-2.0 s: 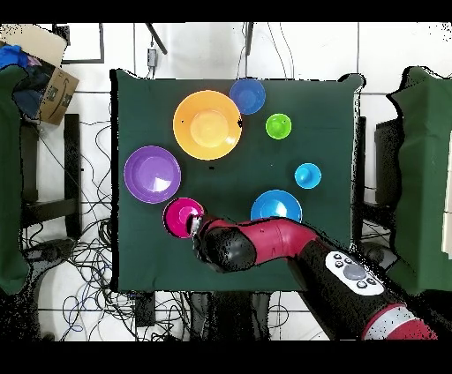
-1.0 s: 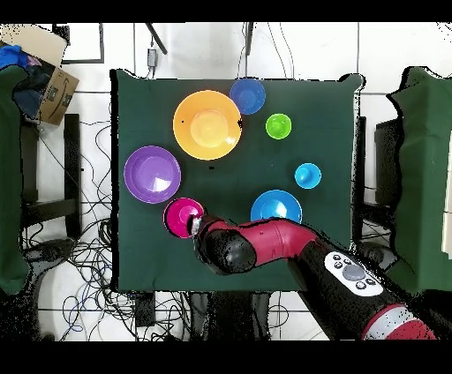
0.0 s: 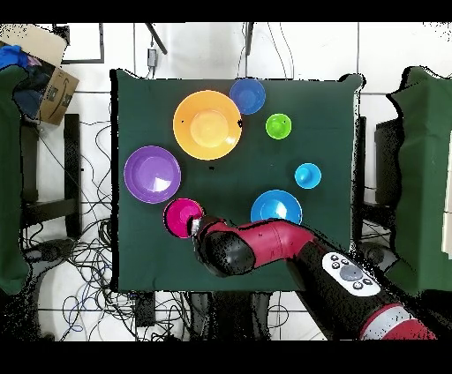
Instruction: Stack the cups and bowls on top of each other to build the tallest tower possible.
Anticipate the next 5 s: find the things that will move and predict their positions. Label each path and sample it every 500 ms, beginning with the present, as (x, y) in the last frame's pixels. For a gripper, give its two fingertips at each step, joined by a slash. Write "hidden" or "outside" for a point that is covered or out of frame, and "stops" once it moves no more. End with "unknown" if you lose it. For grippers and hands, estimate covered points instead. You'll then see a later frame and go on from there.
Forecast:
gripper: (196, 214)/(202, 215) (191, 215)/(205, 216) (191, 215)/(205, 216) (191, 218)/(204, 218) (190, 220)/(204, 220) (191, 218)/(205, 218) (194, 216)/(208, 217) (198, 213)/(212, 214) (194, 210)/(208, 211) (195, 211)/(209, 213) (204, 214)/(219, 217)

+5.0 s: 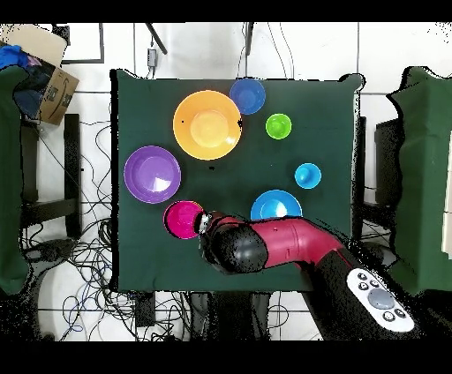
gripper: (213, 199)/(228, 202) (218, 169)/(233, 171) (228, 147)/(243, 149) (234, 139)/(248, 141) (238, 133)/(252, 135) (244, 131)/(257, 134) (253, 130)/(266, 133) (257, 123)/(270, 127) (261, 111)/(274, 115) (257, 102)/(269, 106) (257, 101)/(268, 105)

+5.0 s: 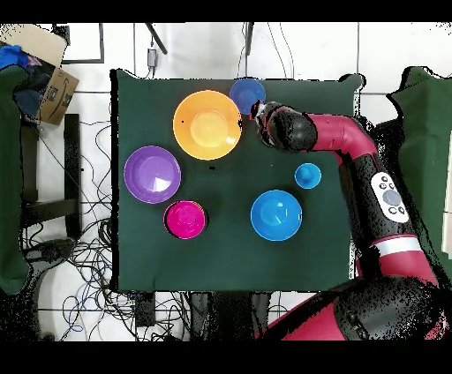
green cup: hidden (275, 112) (276, 113) hidden (283, 133) (283, 136) (283, 136) (283, 136) (283, 136) hidden hidden
gripper: (258, 103)/(270, 107) (256, 101)/(268, 105) (258, 103)/(269, 106) (261, 122)/(273, 124) (271, 137)/(284, 139) (276, 141)/(290, 143) (273, 122)/(287, 124) (267, 94)/(281, 97) (261, 90)/(274, 92) (255, 98)/(268, 100) (252, 103)/(265, 105)

